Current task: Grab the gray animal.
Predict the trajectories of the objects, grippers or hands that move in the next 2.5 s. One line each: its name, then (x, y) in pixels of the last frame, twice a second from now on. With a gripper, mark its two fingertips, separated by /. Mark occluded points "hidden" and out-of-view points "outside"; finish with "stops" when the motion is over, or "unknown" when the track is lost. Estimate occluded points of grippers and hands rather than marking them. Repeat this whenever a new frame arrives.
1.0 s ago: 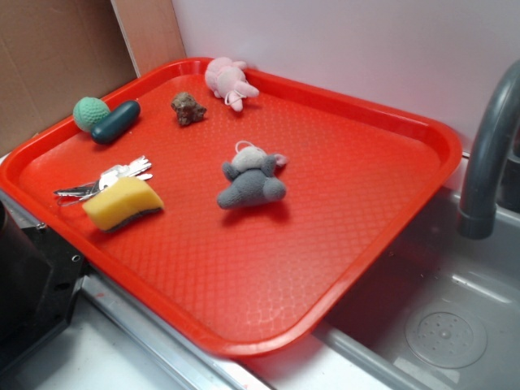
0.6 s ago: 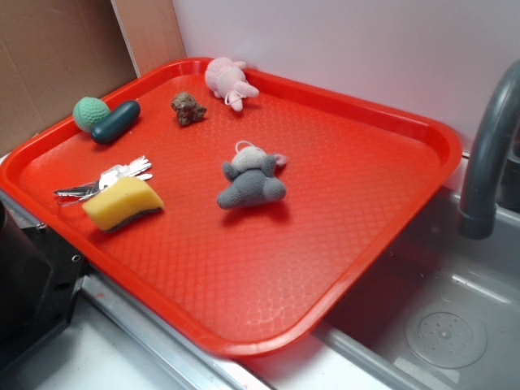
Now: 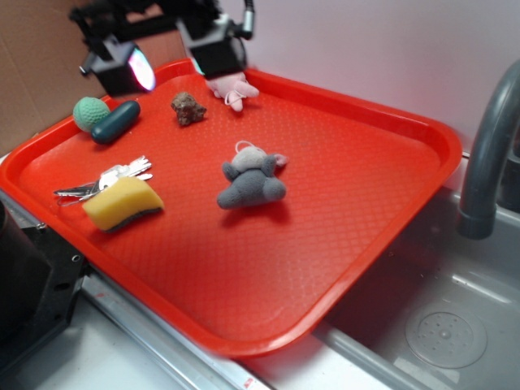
gray plush animal: (252, 179) (252, 179) (239, 165) hidden hidden hidden
robot's right gripper: (147, 87)/(219, 71) (215, 174)/(281, 162) (235, 183)/(283, 182) (160, 82)/(196, 80) (66, 11)/(95, 13) outside

